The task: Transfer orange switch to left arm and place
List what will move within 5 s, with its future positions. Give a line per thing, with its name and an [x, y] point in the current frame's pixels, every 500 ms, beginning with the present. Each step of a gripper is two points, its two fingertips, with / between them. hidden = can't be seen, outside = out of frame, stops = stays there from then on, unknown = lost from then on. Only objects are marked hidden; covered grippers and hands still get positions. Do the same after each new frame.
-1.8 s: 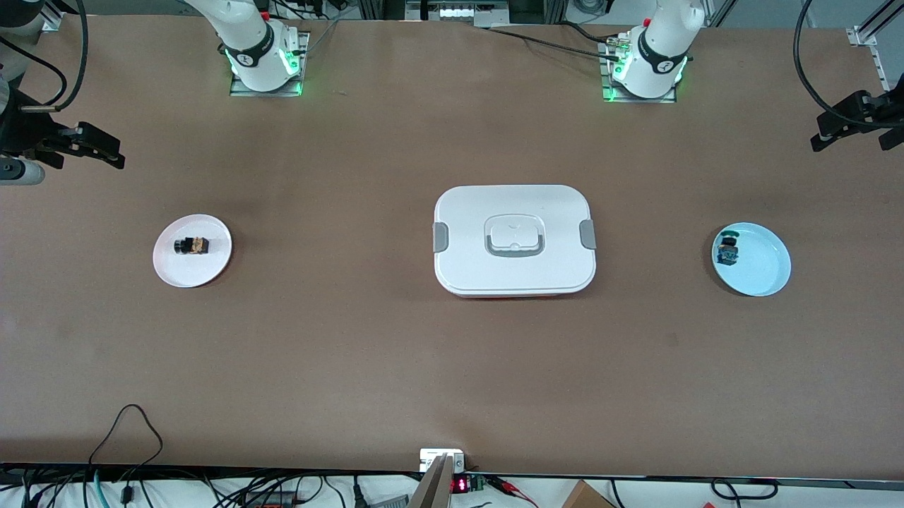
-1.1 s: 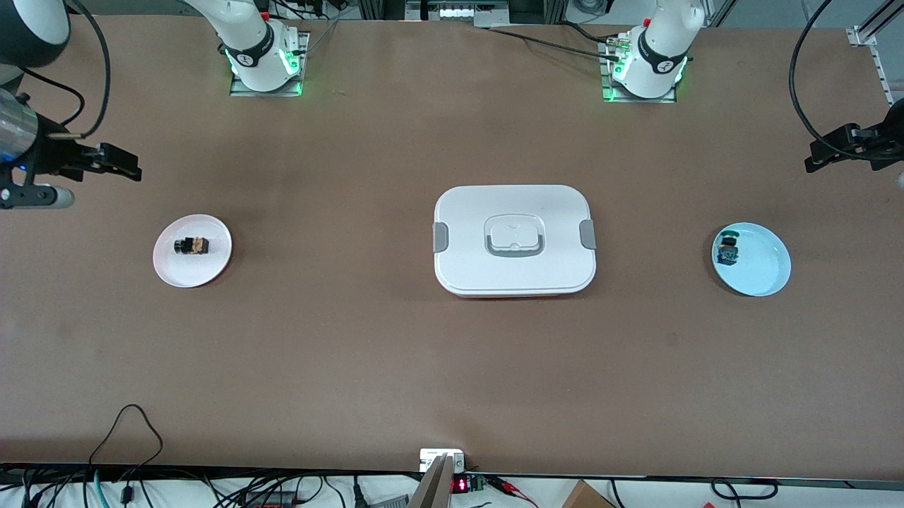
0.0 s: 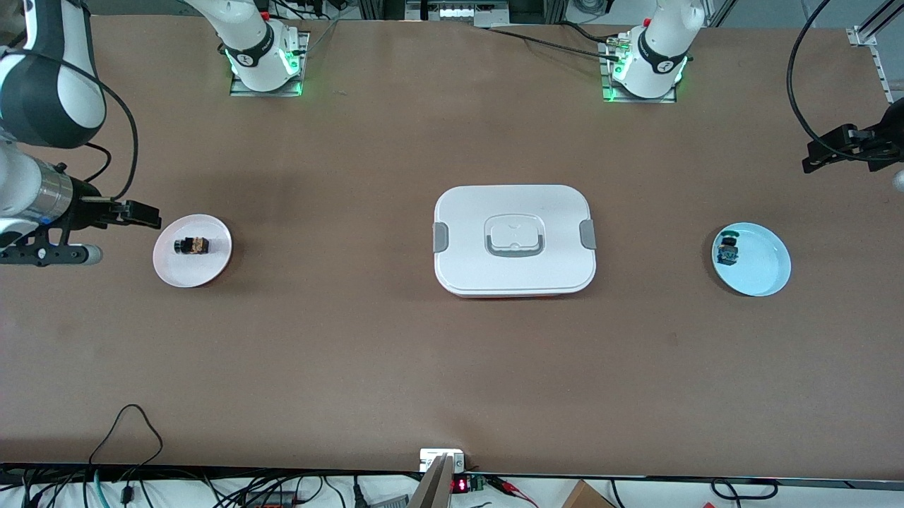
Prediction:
robot's right gripper: [108, 223]/[157, 223] [121, 242]/[168, 243] [145, 253]/[188, 253] [159, 245]/[200, 246] [159, 250]/[198, 249] [164, 246]/[202, 245] [172, 243]/[209, 241] [171, 242]/[208, 239] [170, 243]/[207, 239] [175, 244]/[210, 240] [182, 244]/[209, 242]

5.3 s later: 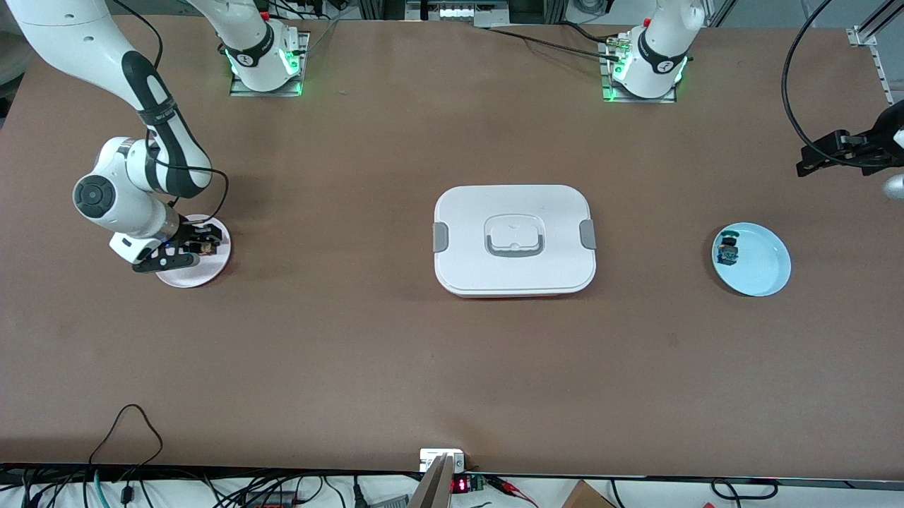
orange and black switch: [196, 244] [198, 243] [201, 241] [205, 240] [264, 213] [317, 189] [364, 168] [408, 152] [446, 143] [466, 138] [485, 134]
robot's left gripper: [801, 171]/[860, 170] [800, 171]/[860, 170] [800, 172]/[859, 171] [799, 173]/[858, 172] [799, 173]/[858, 172] [798, 173]/[857, 172] [774, 164]/[828, 167] [741, 128]/[770, 137] [692, 128]/[689, 136] [579, 123]/[581, 131] [515, 121]/[524, 129]
robot's right gripper: [188, 246]/[215, 242] [188, 250]/[215, 242] [175, 255]/[205, 242] [189, 250]/[222, 230] [245, 238]/[277, 208] [316, 202]/[338, 163] [367, 197]/[380, 151] [418, 178]/[424, 131] [455, 166]/[462, 119] [484, 165]/[488, 119] [496, 161]/[499, 116]

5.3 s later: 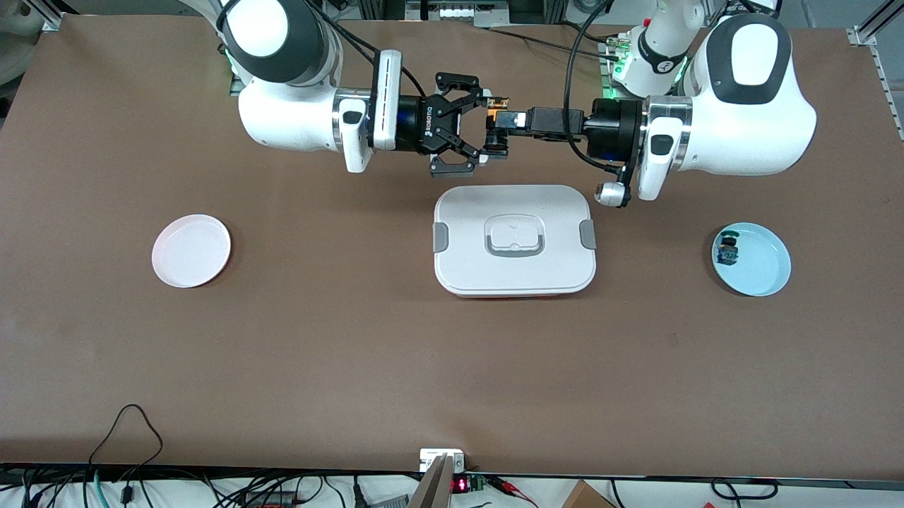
orange and black switch: [496, 131] [496, 131] [496, 130] [501, 132] [510, 133] [546, 139] [634, 157] [717, 179] [762, 210] [771, 236] [771, 248]
robot's left gripper: [498, 120]/[507, 127] [495, 123]/[502, 128] [493, 125]/[498, 128] [493, 127]/[498, 129] [504, 134]/[508, 136] [541, 141]/[546, 143] [628, 158]/[639, 159] [711, 176]/[729, 175] [756, 219]/[776, 219] [764, 240]/[783, 240] [765, 248]/[783, 249]
robot's right gripper: [508, 152]/[510, 106] [508, 152]/[510, 107] [507, 152]/[510, 106] [507, 153]/[510, 108] [505, 158]/[509, 96] [496, 167]/[502, 105] [472, 187]/[480, 126] [441, 201]/[446, 144] [400, 212]/[402, 157] [347, 210]/[345, 156] [326, 207]/[331, 157]

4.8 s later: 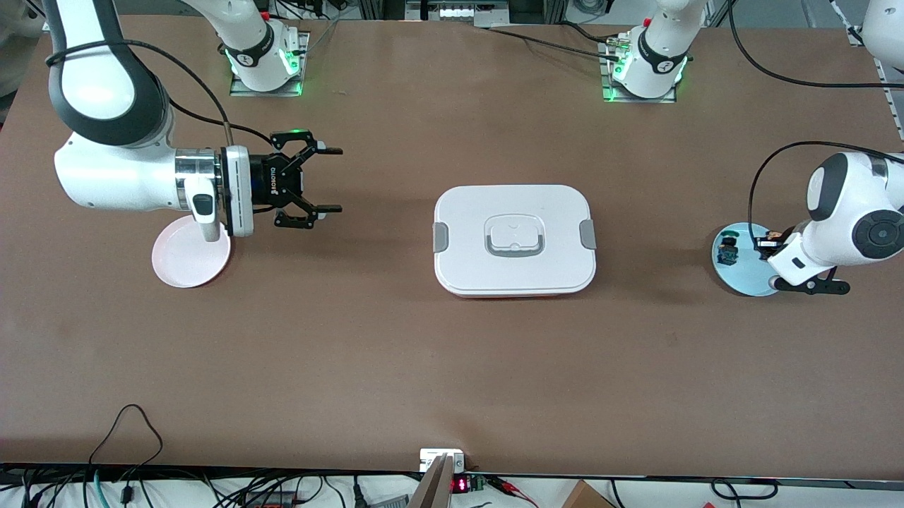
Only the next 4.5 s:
orange and black switch: [771, 246] [770, 252] [768, 258] [765, 264] stops
robot's left gripper: [764, 247]/[782, 248] [765, 253]/[783, 254] [763, 260]/[780, 261] [762, 267]/[779, 269] [756, 267]/[793, 273] [797, 280]/[850, 294] [820, 237]/[876, 250] [813, 215]/[867, 226] [792, 171]/[848, 177] [771, 152]/[825, 155]
robot's right gripper: [340, 206]/[341, 154] [301, 207]/[312, 161] [260, 200]/[284, 167] [181, 169]/[223, 155] [102, 189]/[157, 179] [54, 189]/[109, 189] [70, 182]/[122, 182] [52, 172]/[107, 175] [53, 174]/[110, 175] [59, 173]/[117, 173]

